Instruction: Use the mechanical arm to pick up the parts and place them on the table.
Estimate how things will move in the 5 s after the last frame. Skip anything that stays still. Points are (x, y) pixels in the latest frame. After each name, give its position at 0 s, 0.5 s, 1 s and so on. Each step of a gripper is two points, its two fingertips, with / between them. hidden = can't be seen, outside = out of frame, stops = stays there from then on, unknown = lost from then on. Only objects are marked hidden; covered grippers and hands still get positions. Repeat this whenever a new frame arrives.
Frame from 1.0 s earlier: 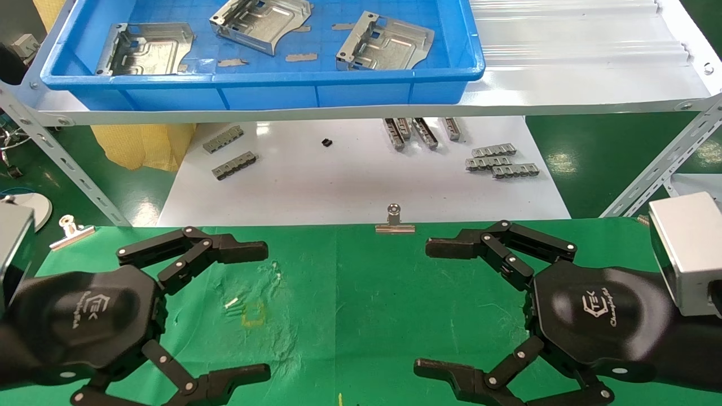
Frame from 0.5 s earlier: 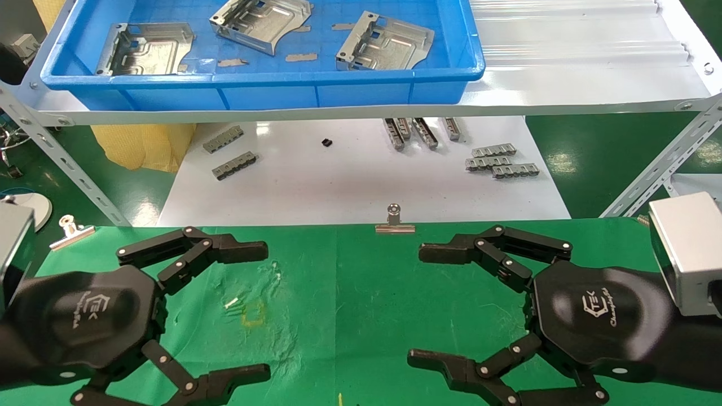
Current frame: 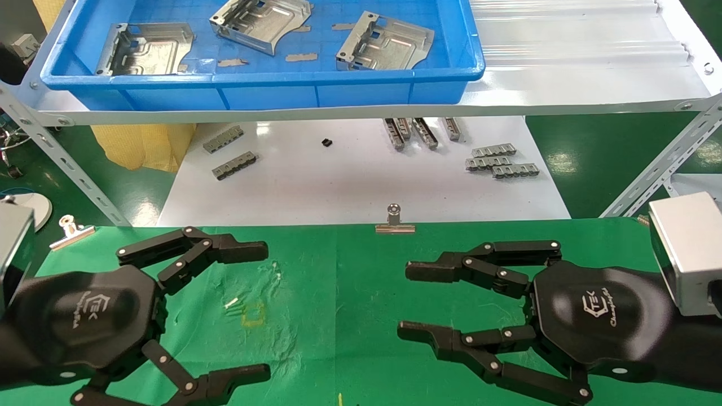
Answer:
stamped metal bracket: (261, 21) (261, 21) (261, 21) (261, 21) (261, 21) (261, 21) (261, 21) (262, 18) (266, 0) (272, 16) (262, 189)
robot's left gripper: (265, 360)/(264, 260) (265, 360)/(264, 260) (268, 342)/(265, 246) (288, 94)/(259, 31) outside (271, 3)/outside (261, 3)/outside (255, 5)/outside outside outside (260, 147)/(257, 138)
robot's right gripper: (445, 326)/(447, 275) (441, 307)/(441, 290) (440, 301)/(441, 296) (440, 301)/(441, 296) (440, 301)/(441, 296) (441, 307)/(441, 290) (445, 325)/(446, 275) (455, 345)/(456, 262) (460, 351)/(460, 258) stops

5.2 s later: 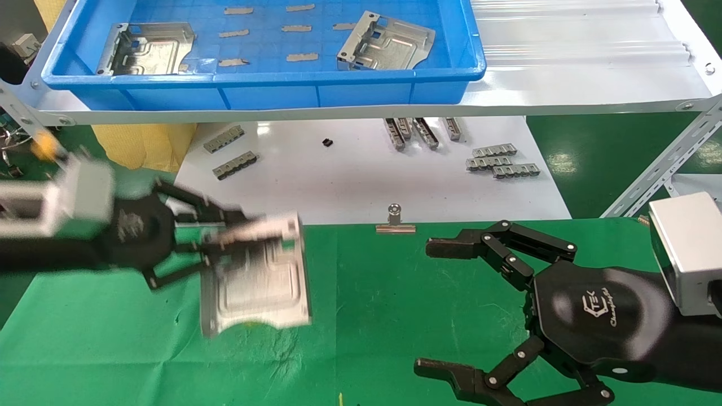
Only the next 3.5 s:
stamped metal bracket: (256, 274) (254, 339) (251, 318) (256, 310) stops
robot's left gripper: (268, 230)/(268, 221) (266, 297)/(268, 289) (265, 284)/(266, 275) (264, 267)/(262, 245) (261, 268)/(254, 227) (265, 267)/(254, 215) (267, 271)/(255, 212) (266, 296)/(257, 224)

